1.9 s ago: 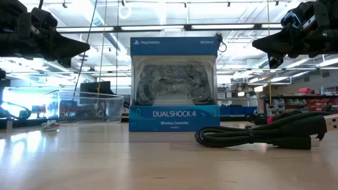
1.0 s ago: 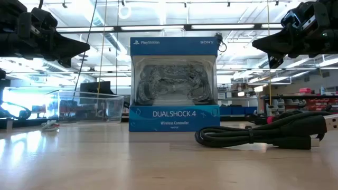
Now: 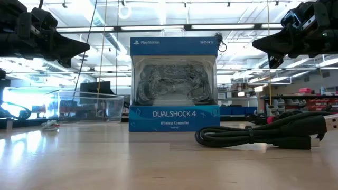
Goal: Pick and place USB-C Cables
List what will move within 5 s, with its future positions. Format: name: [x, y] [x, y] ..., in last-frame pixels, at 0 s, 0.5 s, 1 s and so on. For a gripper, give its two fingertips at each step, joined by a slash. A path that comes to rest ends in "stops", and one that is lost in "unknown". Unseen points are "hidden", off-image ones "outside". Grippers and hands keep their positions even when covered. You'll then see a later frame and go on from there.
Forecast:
robot's left gripper: [89, 48]/[88, 47] [89, 48]/[88, 47] [89, 48]/[88, 47] [89, 48]/[88, 47] [89, 48]/[88, 47] [89, 41]/[88, 40] [86, 19]/[85, 17] [100, 29]/[99, 19] [79, 68]/[65, 66] [70, 90]/[50, 89] [53, 120]/[32, 121]
robot's right gripper: [253, 43]/[252, 44] [253, 43]/[252, 44] [253, 43]/[252, 44] [253, 43]/[252, 44] [253, 43]/[252, 44] [252, 40]/[251, 40] [253, 19]/[253, 20] [260, 3]/[260, 3] [256, 10]/[255, 12] [256, 8]/[254, 14] [257, 6]/[255, 11]

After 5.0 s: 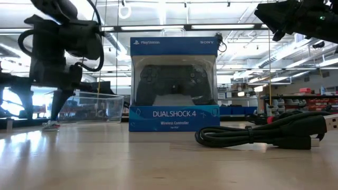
white coiled USB cable: [50, 126] [50, 126] [44, 125] [70, 96] [90, 75] [87, 82] [87, 88] [88, 90] [87, 120] stops
robot's left gripper: [53, 120]/[32, 121] [60, 125]/[40, 128] [49, 126]/[44, 126] [83, 91]/[80, 91] [94, 76]/[94, 76] [90, 81]/[90, 81] [89, 88]/[90, 88] [91, 89]/[93, 89] [89, 89]/[92, 89] [98, 72]/[97, 70] [90, 42]/[80, 35]

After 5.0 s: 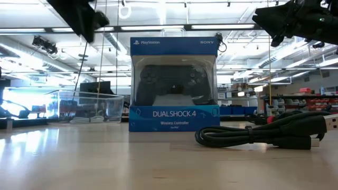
black coiled USB cable: hidden hidden hidden hidden hidden [25, 99] [61, 75] [77, 75] [85, 80] [87, 89] [86, 103]
robot's left gripper: [90, 42]/[80, 35] [37, 22]/[4, 7] outside outside outside outside [60, 79]/[57, 79] [82, 75]/[82, 75] [88, 79]/[89, 79] [86, 91]/[88, 92] [86, 94]/[88, 94]

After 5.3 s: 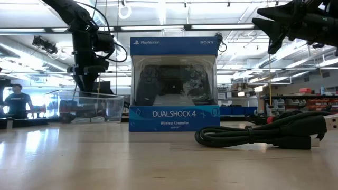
robot's left gripper: [85, 94]/[89, 94] [107, 81]/[110, 79] [131, 70]/[130, 69] [142, 76]/[141, 74] [143, 93]/[142, 93] [142, 103]/[141, 105] [147, 111]/[145, 113] [151, 112]/[150, 114] [151, 116]/[151, 118] [154, 120]/[154, 123] [151, 122]/[151, 122]
robot's right gripper: [257, 11]/[252, 20] [255, 14]/[251, 22] [255, 14]/[251, 22] [254, 15]/[251, 23] [253, 18]/[250, 26] [252, 20]/[249, 28] [252, 20]/[249, 28] [252, 21]/[249, 28] [252, 21]/[249, 29] [252, 21]/[249, 29] [251, 25]/[248, 33]

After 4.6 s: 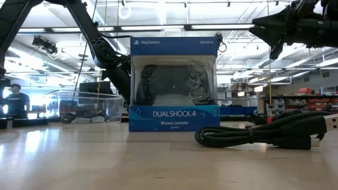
red coiled USB cable: hidden hidden hidden [115, 106] [105, 122] [105, 122] [105, 122] [104, 121] [105, 109] [106, 93] [100, 79]
robot's left gripper: [154, 121]/[154, 123] [148, 120]/[148, 121] [140, 95]/[140, 95] [126, 64]/[126, 64] [122, 62]/[123, 61] [111, 96]/[112, 96] [110, 118]/[111, 120] [110, 121]/[111, 122] [115, 114]/[116, 114] [113, 95]/[114, 95] [108, 71]/[108, 71]
robot's right gripper: [252, 21]/[249, 29] [251, 26]/[248, 33] [251, 23]/[249, 31] [253, 18]/[250, 26] [254, 15]/[251, 23] [255, 13]/[251, 21] [257, 11]/[252, 20] [254, 15]/[251, 22] stops

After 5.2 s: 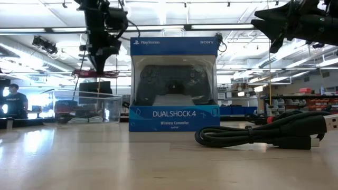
red coiled USB cable: [95, 74] [87, 95] [80, 115] stops
robot's left gripper: [101, 74]/[101, 74] [93, 94]/[94, 94] [89, 97]/[93, 99] [82, 96]/[87, 98] [79, 95]/[83, 98] [83, 89]/[87, 92] [122, 55]/[126, 53] [135, 34]/[136, 28] [114, 47]/[111, 39] [102, 49]/[97, 42] [94, 46]/[88, 38]
robot's right gripper: [255, 13]/[251, 21] [255, 13]/[251, 21] [255, 13]/[251, 21] [254, 15]/[251, 22] [254, 15]/[251, 22] [254, 15]/[251, 22] [254, 14]/[251, 21] [253, 18]/[249, 25] [230, 43]/[231, 48] [237, 67]/[241, 70] [263, 96]/[270, 96]

